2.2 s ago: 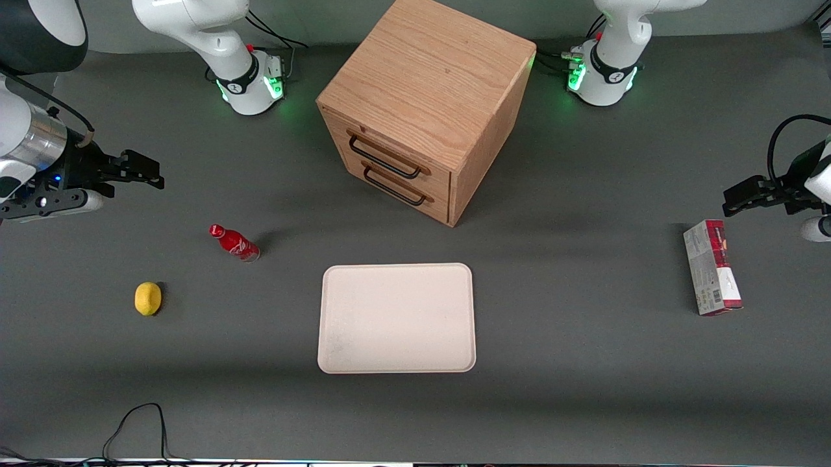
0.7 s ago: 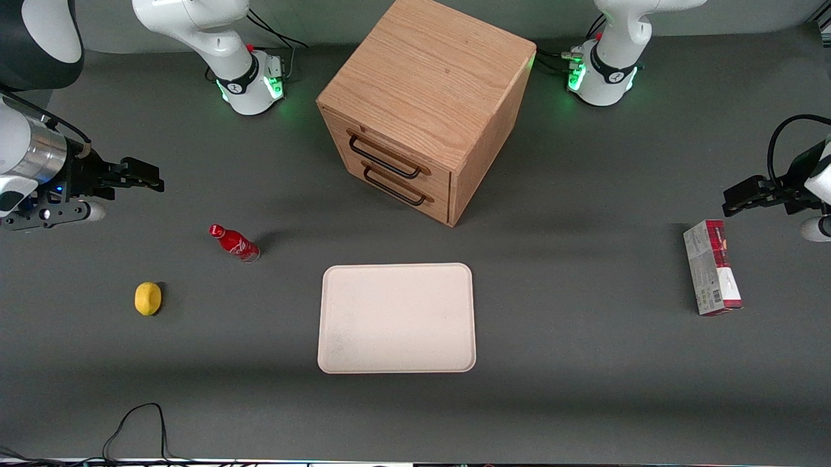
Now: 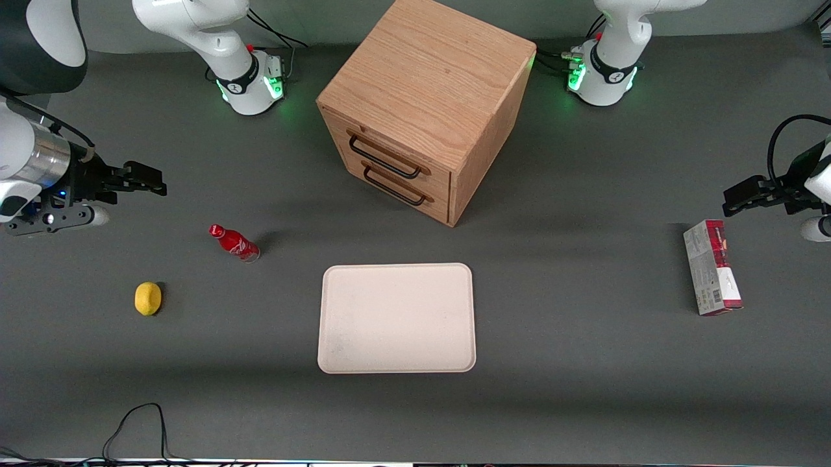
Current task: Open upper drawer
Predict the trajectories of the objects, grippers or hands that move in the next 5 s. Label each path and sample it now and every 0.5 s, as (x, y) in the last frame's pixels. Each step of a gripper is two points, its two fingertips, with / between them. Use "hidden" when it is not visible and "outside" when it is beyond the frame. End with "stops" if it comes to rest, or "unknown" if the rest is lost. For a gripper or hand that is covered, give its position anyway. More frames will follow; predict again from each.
gripper: (119, 200)/(165, 191) (204, 208)/(246, 193) (280, 223)/(316, 200) (327, 210)/(355, 177) (339, 211)/(364, 176) (355, 201)/(379, 167) (350, 192)/(373, 158) (353, 188)/(376, 155) (358, 188)/(381, 156) (364, 190)/(387, 159) (364, 192)/(387, 161)

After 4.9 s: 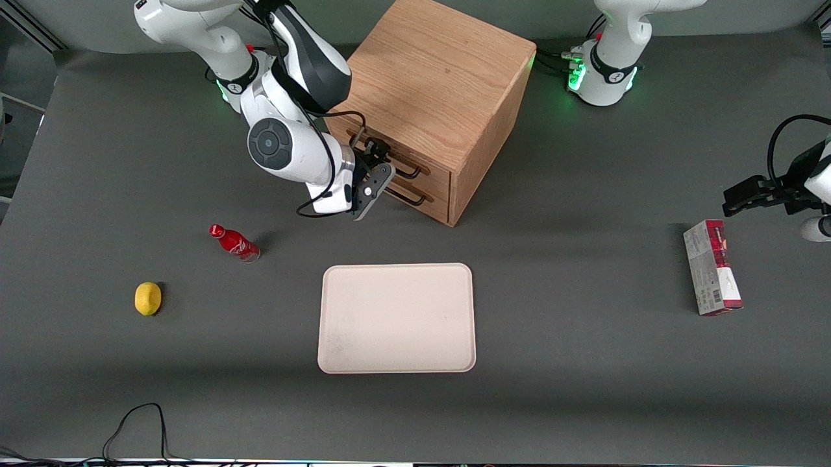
wooden upper drawer with black handle: (417, 112) (413, 116) (401, 136) (392, 150) (384, 159) (379, 167) (373, 174) (364, 185) (355, 196) stops
gripper: (364, 192)/(387, 160) (360, 198)/(383, 166) (341, 220)/(363, 189) (331, 236)/(354, 205) (323, 248)/(346, 217) (317, 258)/(340, 227) (313, 267)/(335, 235) (304, 280)/(327, 248) (294, 293)/(318, 262) (288, 295)/(312, 264) (285, 295)/(308, 264)

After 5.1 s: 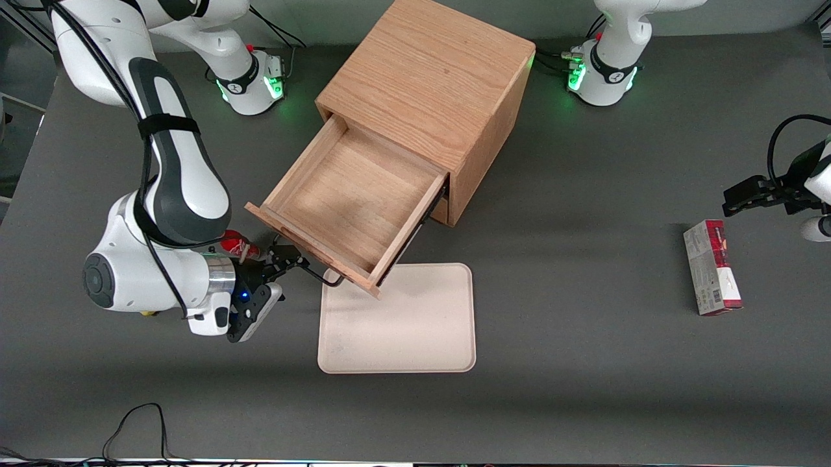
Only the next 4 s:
gripper: (284, 296)/(307, 264) (268, 302)/(292, 269) (242, 291)/(270, 256) (155, 261)/(192, 235) (135, 246)/(178, 235) (134, 244)/(177, 234) (130, 236)/(174, 228) (133, 208)/(177, 197) (125, 209)/(172, 198)

